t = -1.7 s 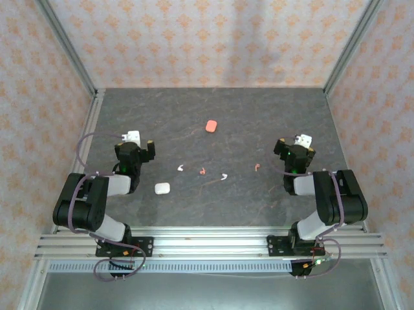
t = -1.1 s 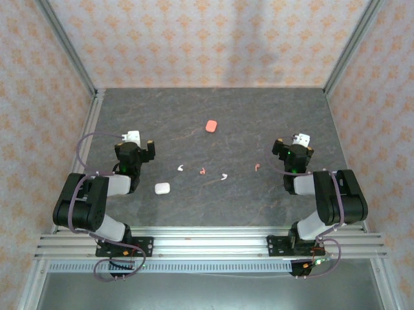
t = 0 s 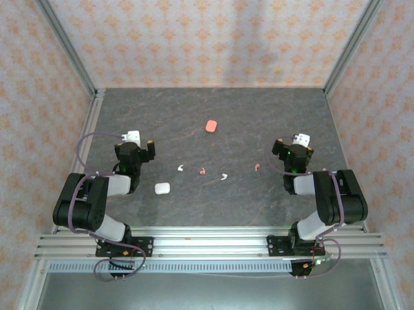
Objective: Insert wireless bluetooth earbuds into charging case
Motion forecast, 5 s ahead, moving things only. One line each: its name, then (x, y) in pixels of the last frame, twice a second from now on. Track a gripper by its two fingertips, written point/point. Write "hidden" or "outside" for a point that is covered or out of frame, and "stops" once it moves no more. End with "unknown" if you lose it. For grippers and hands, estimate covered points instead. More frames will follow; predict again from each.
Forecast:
salmon-pink charging case: (211, 126) (211, 126) (211, 126) (211, 126) (211, 126) (210, 126) (211, 127) (215, 129) (218, 141) (220, 153) (220, 156)
robot's left gripper: (126, 141)/(149, 140) (127, 139)/(149, 139) (125, 125)/(149, 123) (137, 136)/(159, 134) (141, 136)/(163, 136) (144, 137)/(165, 137) (147, 140)/(167, 140) (149, 141)/(170, 142) (151, 144)/(171, 143) (159, 151)/(179, 151) (162, 148)/(182, 148)
robot's right gripper: (278, 143)/(301, 144) (280, 143)/(303, 144) (277, 121)/(300, 125) (227, 120)/(247, 121) (209, 120)/(227, 120) (206, 125)/(222, 125) (203, 126)/(219, 125) (208, 128)/(218, 128) (210, 139)/(217, 137) (211, 157)/(219, 151) (214, 157)/(225, 152)

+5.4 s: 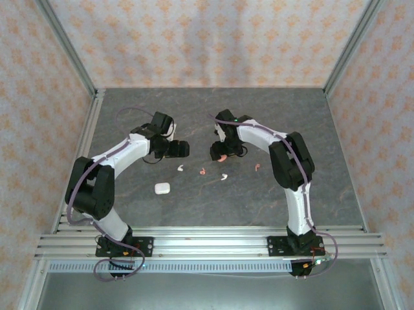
salmon-pink charging case: (221, 156) (222, 155) hidden (215, 147) (209, 135) (207, 134) (206, 134) (205, 134) (203, 125) (201, 114) (199, 108)
robot's left gripper: (171, 151)/(188, 151) (170, 151)/(188, 151) (170, 148)/(188, 148) (176, 145)/(192, 146) (188, 137)/(201, 137) (193, 134)/(204, 133) (200, 135)/(206, 133) (205, 134)/(207, 133) (193, 126)/(195, 126) (190, 110)/(191, 110) (192, 104)/(193, 104)
robot's right gripper: (214, 161)/(226, 155) (217, 160)/(226, 155) (218, 159)/(224, 155) (214, 154)/(219, 150) (208, 144)/(213, 140) (206, 144)/(210, 139) (206, 145)/(210, 140) (205, 146)/(212, 140) (210, 131)/(223, 124) (214, 106)/(220, 109) (208, 103)/(212, 106)

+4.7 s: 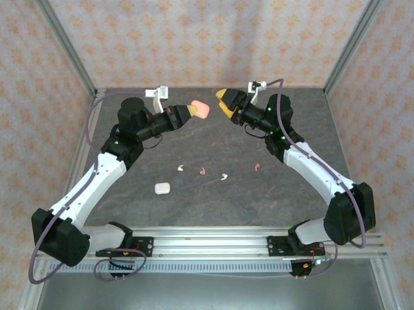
salmon-pink charging case: (200, 109) (199, 108) (198, 106) (199, 106) (203, 108) (207, 110) (211, 115) (213, 129) (213, 137) (211, 136) (210, 134)
robot's left gripper: (194, 108)/(195, 108) (192, 105)/(193, 104) (192, 105)/(193, 104) (193, 106)/(193, 105) (192, 108)/(196, 105) (192, 108)/(203, 108) (188, 120)/(202, 130) (187, 138)/(198, 150) (195, 136)/(203, 146) (199, 135)/(206, 143) (203, 135)/(208, 142)
robot's right gripper: (215, 100)/(219, 104) (204, 104)/(206, 107) (201, 105)/(202, 108) (200, 109)/(201, 111) (199, 109)/(199, 110) (208, 109)/(209, 109) (216, 117)/(217, 116) (218, 133)/(220, 131) (215, 139)/(216, 137) (214, 139)/(215, 136) (213, 136)/(214, 134)

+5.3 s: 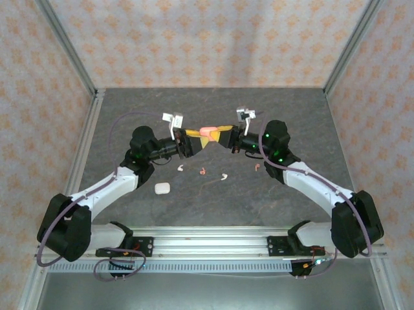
salmon-pink charging case: (209, 134) (208, 134) (205, 138) (205, 143) (205, 146) (202, 149) (191, 154) (184, 154) stops
robot's left gripper: (206, 133)/(210, 139) (210, 136)/(211, 137) (205, 140)/(206, 142) (205, 145)/(206, 147) (205, 150)/(206, 152) (203, 152)/(204, 155) (189, 157)/(191, 159) (183, 158)/(184, 161) stops
robot's right gripper: (212, 137)/(213, 135) (212, 137)/(212, 135) (211, 143)/(213, 136) (211, 146)/(215, 138) (214, 143)/(219, 136) (228, 142)/(236, 140) (213, 167)/(219, 168) (184, 176)/(187, 177) (190, 177)/(193, 177) (204, 175)/(208, 175) (211, 165)/(214, 165)

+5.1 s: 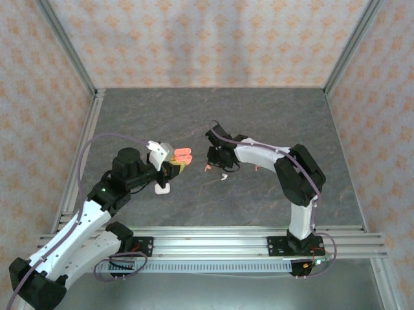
robot's right gripper: (210, 164)/(213, 164) (206, 170)/(214, 172) (202, 169)/(210, 170) (204, 170)/(210, 171) (204, 168)/(209, 167) (204, 168)/(212, 167) (205, 166)/(211, 166) (204, 165)/(210, 165) (204, 166)/(210, 165) (209, 165)/(212, 165) (214, 154)/(216, 154)

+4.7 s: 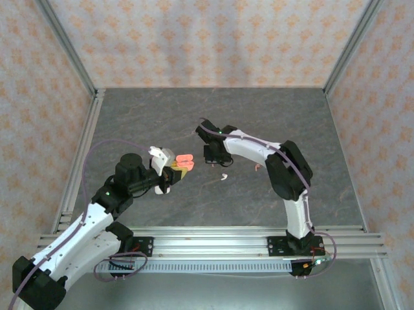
salmon-pink charging case: (185, 162) (186, 156) (188, 152) (191, 149) (193, 146) (192, 145) (192, 143) (192, 141) hidden hidden hidden
robot's left gripper: (184, 166)/(186, 168) (186, 160)/(188, 162) (188, 156)/(190, 157) (191, 152)/(193, 154) (194, 151)/(195, 152) (194, 148)/(196, 150) (194, 145)/(196, 147) (194, 143)/(196, 145) (194, 143)/(196, 145) (195, 144)/(197, 146) (197, 146)/(199, 148)
robot's right gripper: (211, 163)/(214, 162) (215, 146)/(217, 145) (211, 135)/(214, 135) (208, 132)/(211, 131) (201, 132)/(203, 131) (193, 135)/(195, 134) (190, 137)/(192, 135) (189, 136)/(190, 134) (188, 137)/(190, 135) (186, 139)/(188, 137) (189, 142)/(191, 140)

